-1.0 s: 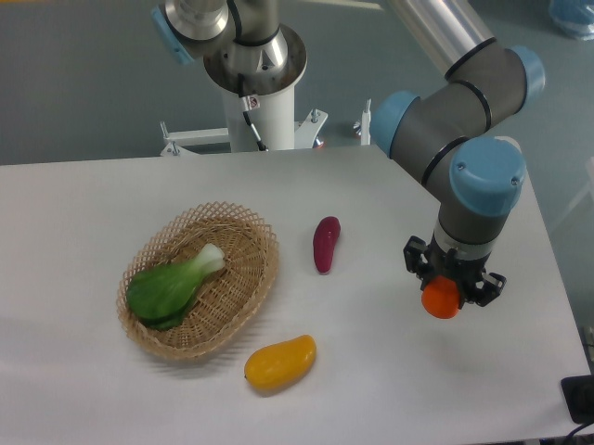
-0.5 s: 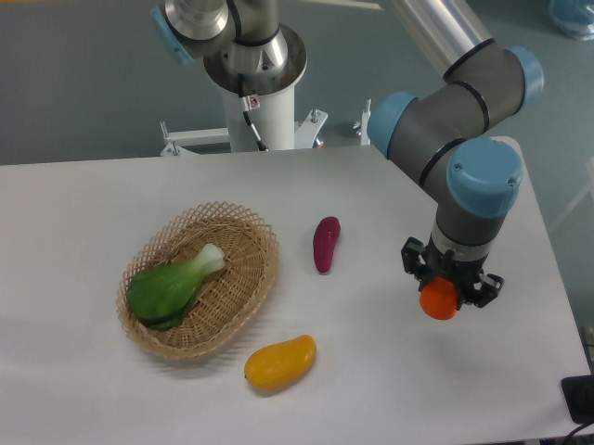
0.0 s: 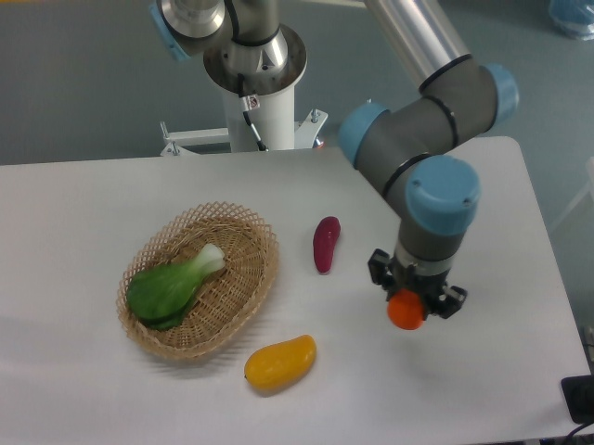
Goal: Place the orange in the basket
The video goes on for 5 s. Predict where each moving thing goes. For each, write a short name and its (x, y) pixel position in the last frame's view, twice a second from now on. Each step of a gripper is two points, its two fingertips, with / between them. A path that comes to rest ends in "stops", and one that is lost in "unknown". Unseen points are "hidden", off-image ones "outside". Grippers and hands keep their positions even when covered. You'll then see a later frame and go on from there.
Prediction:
orange: (407, 310) (344, 325) (266, 336) (212, 325) (208, 308) (208, 299) (204, 303) stops
gripper: (429, 311)/(401, 297) (357, 329)/(332, 314) (286, 339)/(263, 323) (220, 330)/(200, 313) (220, 330)/(187, 300) (220, 330)/(183, 297) (288, 319)/(240, 297) (378, 302)/(325, 283) (425, 289)/(373, 267) (460, 281)/(408, 254) (474, 283)/(423, 254)

